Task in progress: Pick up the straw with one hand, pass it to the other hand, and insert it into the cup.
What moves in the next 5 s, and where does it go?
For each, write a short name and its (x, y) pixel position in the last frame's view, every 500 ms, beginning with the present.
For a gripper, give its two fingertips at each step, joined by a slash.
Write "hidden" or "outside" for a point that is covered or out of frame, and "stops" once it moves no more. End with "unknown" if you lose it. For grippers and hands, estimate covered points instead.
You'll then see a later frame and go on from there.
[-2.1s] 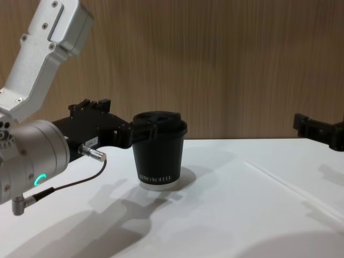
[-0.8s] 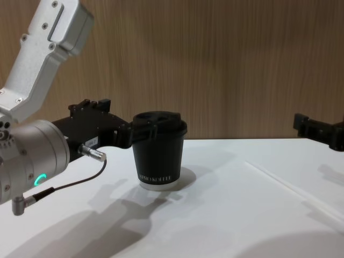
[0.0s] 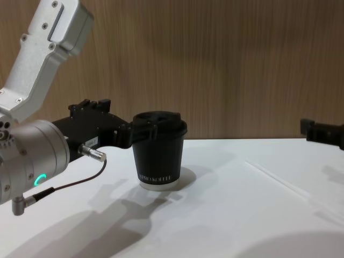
white straw: (295, 190) (295, 190) (295, 190) (295, 190) (295, 190) (295, 190) (292, 190) (288, 189) (286, 153) (284, 104) (278, 64)
right gripper: (303, 127)/(343, 121) (307, 153)/(343, 145) (310, 175)/(343, 164) (308, 189)/(343, 177) (301, 201)/(342, 187) (300, 204)/(333, 192) (305, 203)/(325, 195) (310, 204)/(319, 198) (309, 168)/(314, 164) (304, 120)/(309, 116) (302, 87)/(305, 84)

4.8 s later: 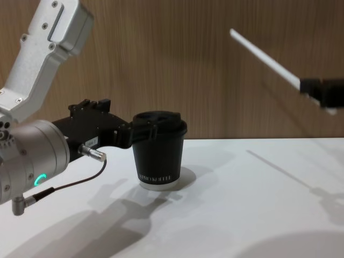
white straw: (283, 71) (268, 48) (253, 24) (242, 5) (246, 5) (250, 4) stops
left gripper: (155, 130)/(107, 104) (155, 130)/(107, 104) (155, 130)/(107, 104) (156, 124)/(108, 100) (158, 95)/(110, 80) (160, 67)/(112, 59) outside outside outside outside outside

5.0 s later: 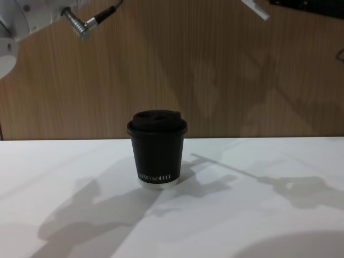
white straw: (251, 4) (251, 4) (251, 4) (251, 4) (251, 4) (250, 5) (248, 5) (234, 6) (199, 7) (165, 8) (139, 16)

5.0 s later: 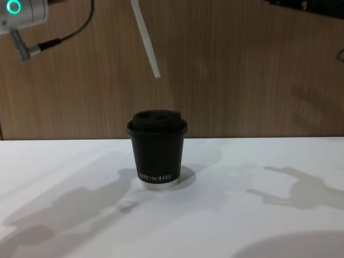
white straw: (139, 16) (132, 26) (127, 34) (128, 48) (128, 54) (129, 58) (133, 70) (136, 100) (137, 105) stops
left gripper: outside outside (133, 0)/(127, 0) (134, 11)/(129, 12) (134, 19)/(128, 19) (135, 23)/(129, 24) (140, 35)/(131, 36) (149, 45)/(126, 46) (150, 32)/(114, 35) (141, 15)/(98, 21) (134, 14)/(87, 20)

